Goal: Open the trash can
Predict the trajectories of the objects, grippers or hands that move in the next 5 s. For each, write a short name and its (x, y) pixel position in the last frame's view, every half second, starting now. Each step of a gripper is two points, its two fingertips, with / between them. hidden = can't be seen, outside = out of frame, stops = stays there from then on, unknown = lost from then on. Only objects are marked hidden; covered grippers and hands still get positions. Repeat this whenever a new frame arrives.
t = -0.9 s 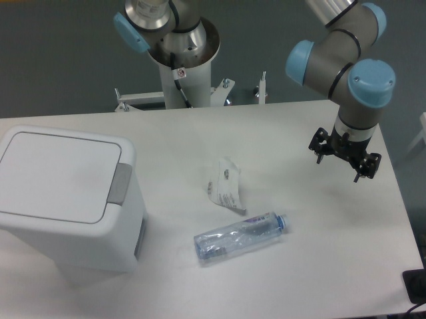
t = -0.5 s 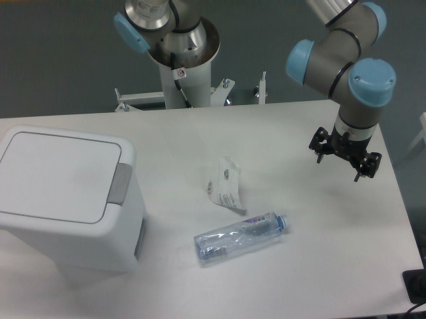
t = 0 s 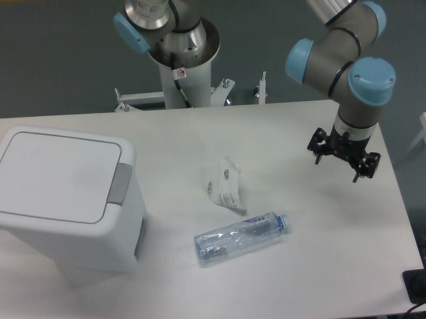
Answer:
white trash can lid: (59, 177) (59, 177) (59, 177) (59, 177) (59, 177) (59, 177) (59, 177) (59, 177) (49, 171) (8, 146) (8, 152)
gripper: (356, 178)/(321, 162) (349, 182)/(311, 173) (326, 209)/(285, 202) (285, 216)/(241, 209) (239, 210)/(192, 199) (191, 205)/(142, 189) (165, 199)/(118, 181) (167, 202)/(119, 184) (172, 206)/(125, 189) (176, 207)/(129, 191) (182, 205)/(134, 190)

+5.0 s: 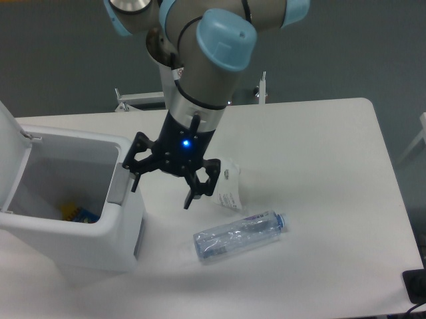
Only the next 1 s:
gripper: (182, 205)/(134, 190) (233, 206)/(184, 192) (324, 205)/(279, 196)

